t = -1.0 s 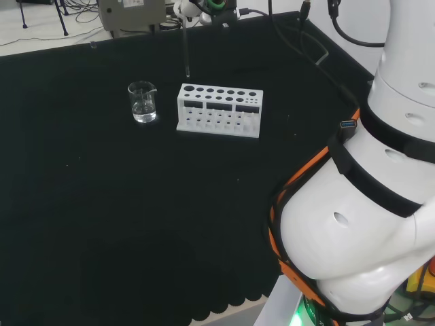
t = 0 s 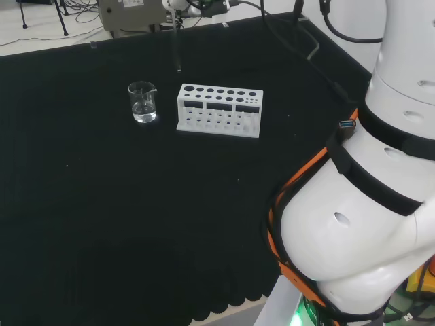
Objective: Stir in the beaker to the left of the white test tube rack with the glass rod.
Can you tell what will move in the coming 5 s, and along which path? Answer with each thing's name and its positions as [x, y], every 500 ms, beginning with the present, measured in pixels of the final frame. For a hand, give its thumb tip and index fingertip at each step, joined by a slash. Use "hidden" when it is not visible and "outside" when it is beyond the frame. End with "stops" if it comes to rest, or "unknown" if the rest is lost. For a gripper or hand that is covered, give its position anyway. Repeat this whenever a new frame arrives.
glass stirring rod: [175, 33] [157, 31] [145, 35] [138, 43] [142, 53] [146, 63] [145, 73] [137, 77] [136, 75] [142, 67] [145, 72]
five-fingered robot hand: [175, 5]/[169, 7] [156, 2]/[150, 4] [144, 6]/[137, 8] [137, 16]/[131, 17] [142, 25]/[136, 27] [146, 35]/[140, 37] [145, 45]/[139, 47] [137, 50]/[130, 52] [136, 47]/[130, 50] [142, 39]/[136, 41] [146, 44]/[140, 46]

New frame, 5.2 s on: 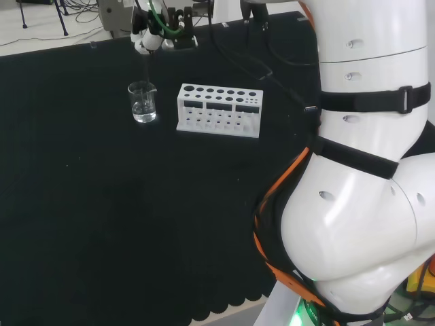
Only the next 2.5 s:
glass stirring rod: [147, 75] [143, 72] [147, 71] [143, 72] [136, 73] [145, 70]
five-fingered robot hand: [148, 48]/[141, 50] [144, 45]/[138, 47] [148, 43]/[142, 45] [144, 44]/[138, 46] [137, 45]/[131, 47] [145, 42]/[139, 44]

